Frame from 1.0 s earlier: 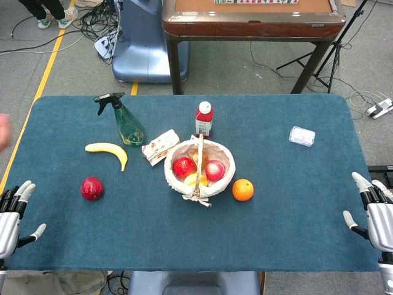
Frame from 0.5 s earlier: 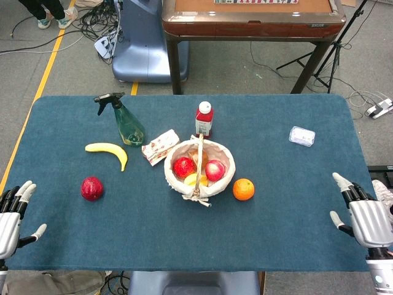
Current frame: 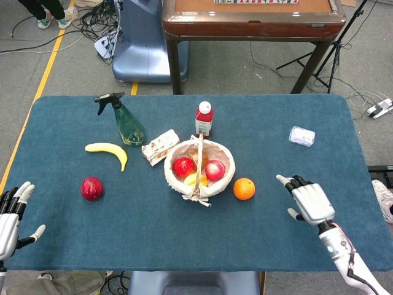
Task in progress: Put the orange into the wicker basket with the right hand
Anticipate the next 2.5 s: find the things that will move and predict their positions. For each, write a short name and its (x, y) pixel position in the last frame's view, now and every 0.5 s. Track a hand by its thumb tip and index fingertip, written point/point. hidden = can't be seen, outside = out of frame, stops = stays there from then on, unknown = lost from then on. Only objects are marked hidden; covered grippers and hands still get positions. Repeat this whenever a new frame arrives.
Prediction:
orange: (244, 189) (244, 189) (245, 189) (247, 184) (236, 171) (206, 162)
left robot hand: (44, 226)/(34, 186) (41, 228)/(30, 187) (38, 229)/(27, 190) (36, 229)/(25, 191) stops
right robot hand: (289, 210)/(277, 176) (260, 200)/(246, 171) (254, 203)/(240, 175) (253, 195)/(242, 171) (248, 183)/(236, 154) (236, 179)/(224, 142)

